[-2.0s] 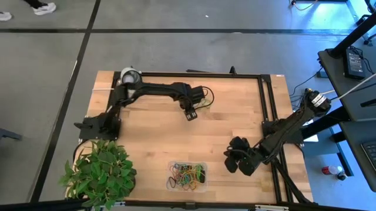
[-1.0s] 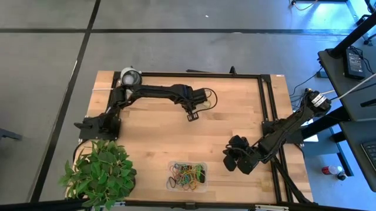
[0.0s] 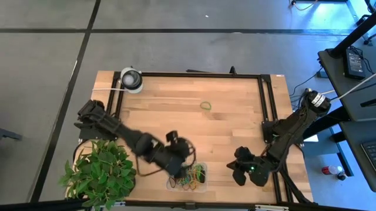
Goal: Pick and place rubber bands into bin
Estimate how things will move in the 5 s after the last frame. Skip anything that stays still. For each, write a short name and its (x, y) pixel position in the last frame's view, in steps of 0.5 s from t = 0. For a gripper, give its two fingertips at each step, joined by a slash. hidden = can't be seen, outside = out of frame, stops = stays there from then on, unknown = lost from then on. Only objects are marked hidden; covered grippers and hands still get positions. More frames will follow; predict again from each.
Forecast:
leafy potted plant: (100, 173) (100, 173) (100, 175) (100, 173) (100, 173) (96, 168) stops
robot's left gripper: (191, 153)/(191, 153) (186, 171)/(186, 171) (180, 182)/(180, 182) (180, 178)/(183, 184) (181, 172)/(181, 176) (164, 155)/(164, 155) (154, 148)/(154, 148) (157, 150)/(157, 150) (159, 147)/(159, 147) (164, 141)/(164, 141) (167, 132)/(167, 132)
robot's right gripper: (227, 167)/(227, 166) (228, 173)/(228, 173) (230, 177)/(230, 177) (231, 176)/(231, 176) (232, 177)/(232, 177) (241, 173)/(241, 173) (257, 186)/(261, 181) (263, 190)/(267, 185) (254, 185)/(254, 185) (232, 178)/(232, 178) (196, 180)/(196, 180)

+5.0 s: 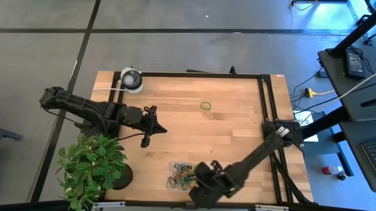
light green rubber band: (206, 105) (206, 105) (206, 105) (206, 105) (206, 105) (206, 105) (206, 105) hidden hidden hidden (192, 145)
robot's left gripper: (167, 132)/(167, 132) (166, 134)/(166, 134) (165, 133)/(165, 133) (170, 120)/(170, 120) (167, 114)/(167, 114) (157, 117)/(157, 117) (153, 118)/(153, 119) (150, 120)/(150, 120) stops
robot's right gripper: (196, 180)/(196, 180) (191, 181)/(194, 178) (200, 172)/(202, 170) (214, 151)/(214, 151) (217, 118)/(217, 117) (212, 105)/(212, 104) (210, 107)/(211, 106) (206, 108)/(209, 104) (214, 109)/(214, 109) (210, 119)/(210, 119) (195, 140)/(195, 140)

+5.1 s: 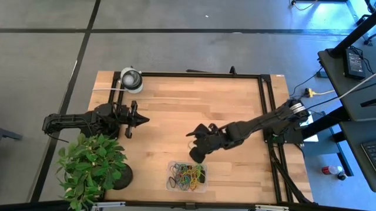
light green rubber band: (192, 145) (193, 151) hidden hidden hidden hidden (186, 173) stops
robot's right gripper: (194, 143)/(194, 143) (196, 151)/(196, 151) (191, 166)/(191, 166) (185, 173)/(185, 173) (180, 171)/(181, 169) (181, 174)/(182, 168) (193, 179)/(193, 173) (197, 169)/(197, 169) (210, 147)/(210, 147) (225, 130)/(225, 130) (235, 129)/(235, 129)

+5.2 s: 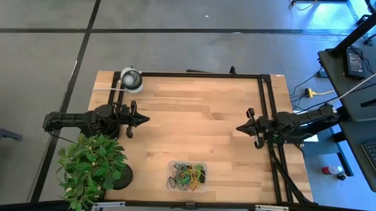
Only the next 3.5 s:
robot's right gripper: (237, 129)/(237, 129) (238, 129)/(238, 129) (238, 130)/(238, 129) (238, 130)/(238, 129) (237, 125)/(237, 124) (236, 120)/(236, 119) stops

